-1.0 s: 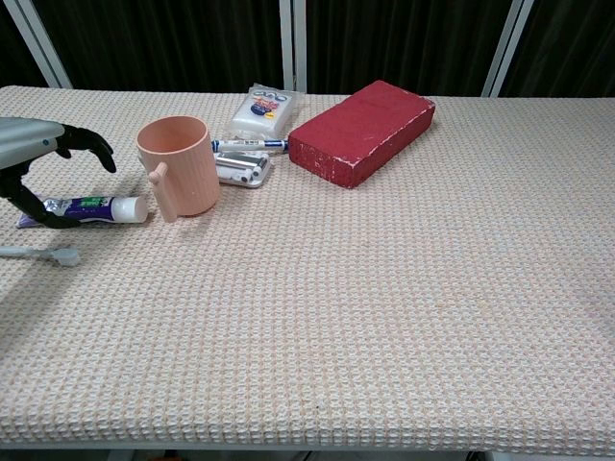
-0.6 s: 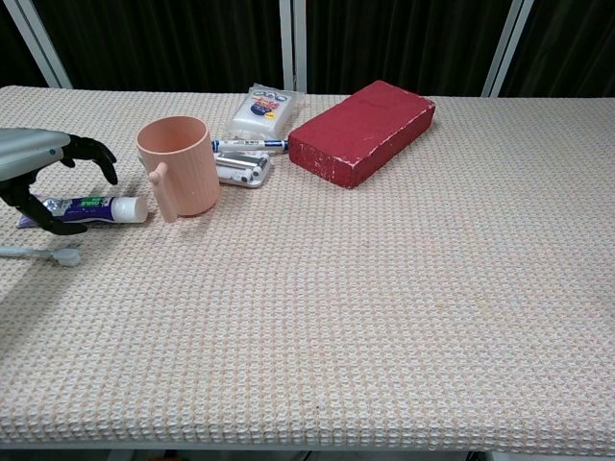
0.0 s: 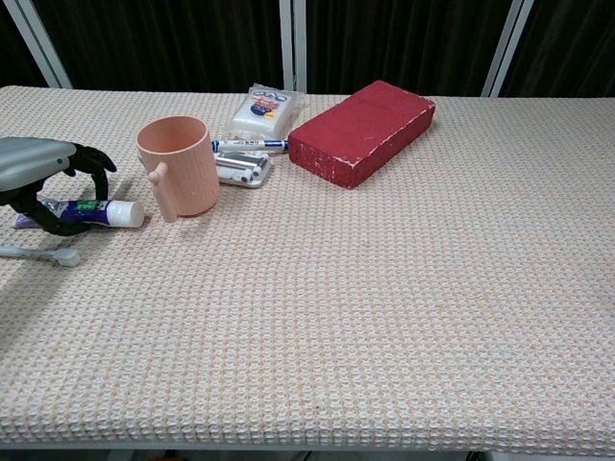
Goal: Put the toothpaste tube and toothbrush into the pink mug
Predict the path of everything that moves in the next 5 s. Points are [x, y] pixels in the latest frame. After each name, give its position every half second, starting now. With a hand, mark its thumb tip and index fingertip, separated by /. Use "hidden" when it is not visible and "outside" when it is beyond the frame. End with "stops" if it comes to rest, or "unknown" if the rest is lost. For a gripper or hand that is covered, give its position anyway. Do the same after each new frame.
purple toothpaste tube: [81, 214] [80, 192] [26, 104] [65, 65] [143, 65] [156, 121] [159, 136] stops
five-fingered robot hand: [88, 227]/[102, 200] [86, 201]/[93, 176] [20, 99]/[10, 86] [56, 48]/[46, 37] [140, 60]/[129, 44] [156, 119]/[146, 96] [158, 136]/[151, 108] [151, 130]/[150, 100] [135, 118]/[149, 83] [24, 111]/[49, 78] [0, 253]/[26, 213]

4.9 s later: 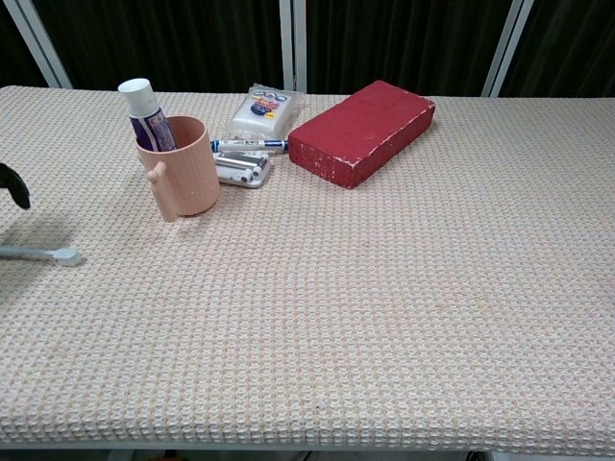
pale blue toothbrush: [24, 253] [24, 253] [24, 253] [22, 254] [21, 254] [17, 196] hidden hidden [168, 21] [163, 36] [160, 110]
five-fingered robot hand: [0, 250]/[27, 207] [0, 267]/[20, 234] [0, 266]/[9, 246] [0, 260]/[3, 248] [0, 257]/[2, 246] [0, 205]/[3, 192] outside outside [177, 12]/[183, 5] [175, 38]/[172, 25] [166, 68]/[161, 58]

